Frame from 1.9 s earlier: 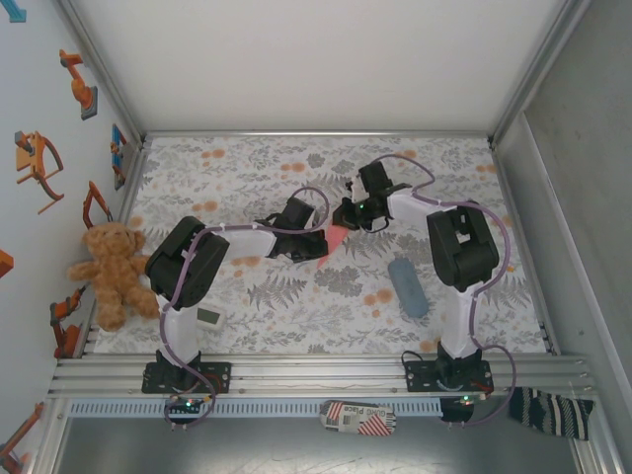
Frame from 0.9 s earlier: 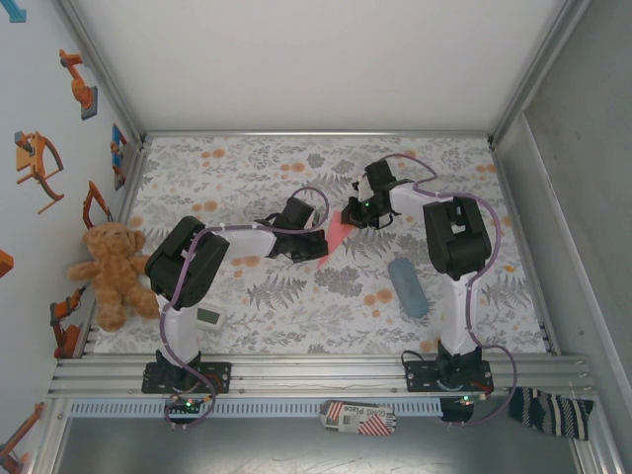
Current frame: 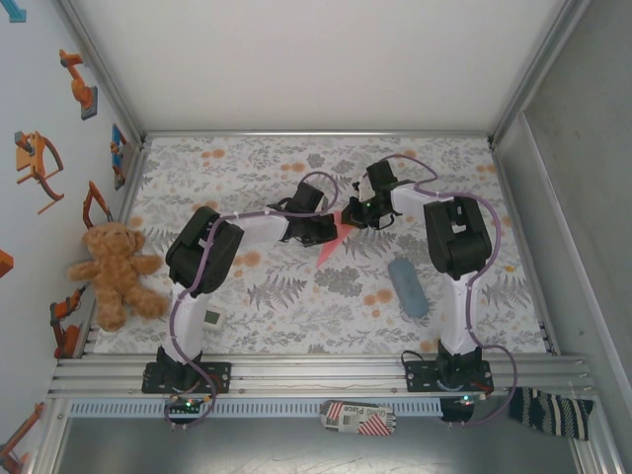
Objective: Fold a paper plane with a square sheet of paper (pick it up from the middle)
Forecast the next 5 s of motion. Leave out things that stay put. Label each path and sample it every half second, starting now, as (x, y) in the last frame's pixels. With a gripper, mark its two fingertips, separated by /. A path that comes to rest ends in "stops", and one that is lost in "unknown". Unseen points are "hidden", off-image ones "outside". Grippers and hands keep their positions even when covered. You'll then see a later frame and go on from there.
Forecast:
robot's left gripper: (337, 237)/(337, 237) (336, 237)/(336, 237) (336, 237)/(336, 237) (335, 238)/(335, 238) (334, 238)/(335, 238) (334, 239)/(334, 239) (334, 240)/(336, 239) (343, 239)/(344, 239) (331, 253)/(332, 253) (298, 248)/(311, 247) (249, 234)/(279, 226)
robot's right gripper: (341, 223)/(342, 223) (343, 212)/(343, 212) (341, 232)/(342, 232) (341, 229)/(342, 229) (360, 210)/(360, 210) (347, 219)/(347, 219) (345, 224)/(345, 224) (345, 224)/(345, 224) (344, 224)/(345, 224) (344, 214)/(347, 215) (334, 219)/(350, 222)

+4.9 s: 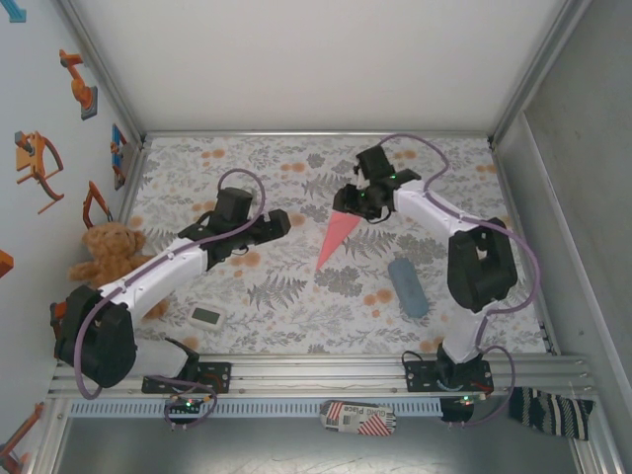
pink folded paper plane: (337, 234) (337, 234) (337, 234) (334, 232) (306, 223) (296, 226) (308, 231) (317, 232) stops
robot's left gripper: (255, 230)/(285, 223) (240, 236)/(270, 227) (241, 237)/(271, 229) (242, 239)/(272, 231) (227, 243)/(254, 228) (239, 242)/(263, 223) (267, 242)/(285, 229) (291, 232)/(300, 224) (300, 232)/(309, 224) (296, 226)/(307, 218) (307, 226)/(314, 221)
robot's right gripper: (337, 207)/(352, 211) (328, 229)/(344, 231) (335, 230)/(345, 232) (342, 234)/(342, 234) (314, 212)/(314, 212) (306, 220)/(306, 220) (321, 222)/(321, 222) (326, 229)/(326, 229) stops

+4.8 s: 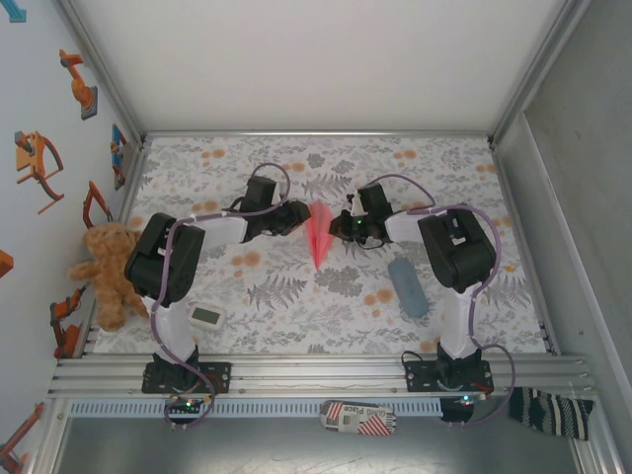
robot's left gripper: (303, 222)/(312, 216) (305, 228)/(308, 226) (309, 223)/(309, 223) (290, 219)/(291, 218) (289, 223)/(290, 223) (292, 225)/(293, 225) stops
robot's right gripper: (328, 230)/(329, 231) (329, 231)/(329, 231) (328, 229)/(328, 229) (331, 216)/(331, 216) (331, 222)/(331, 222) (329, 214)/(336, 217) (316, 231)/(326, 235) (305, 233)/(314, 235) (302, 242)/(314, 242) (303, 241)/(314, 241) (308, 239)/(314, 239)

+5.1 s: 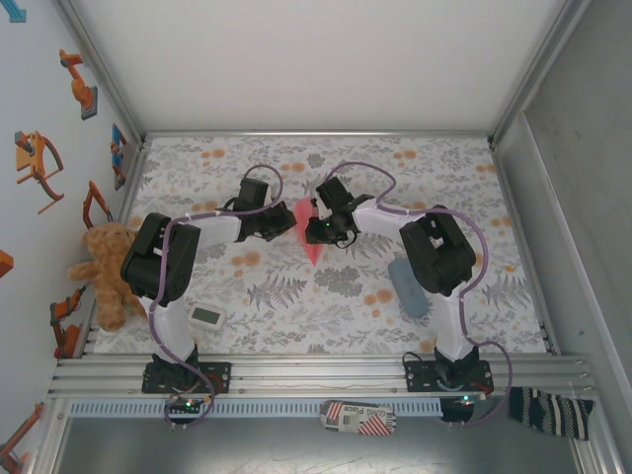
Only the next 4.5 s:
pink folded paper plane: (310, 228) (320, 219) (329, 209) (332, 205) (332, 205) (334, 204) stops
robot's left gripper: (296, 223)/(297, 223) (260, 212)/(274, 203) (233, 228)/(257, 216) (232, 229)/(257, 217) (233, 232)/(259, 219) (233, 232)/(260, 219) (230, 231)/(258, 218) (189, 214)/(222, 201) (156, 235)/(192, 224) (166, 234)/(200, 229)
robot's right gripper: (309, 239)/(314, 239) (322, 223)/(322, 223) (334, 216)/(336, 216) (333, 217)/(339, 216) (332, 216)/(341, 216) (332, 213)/(342, 213) (332, 205)/(344, 205) (391, 172)/(423, 176) (452, 221)/(487, 233) (442, 218)/(476, 229)

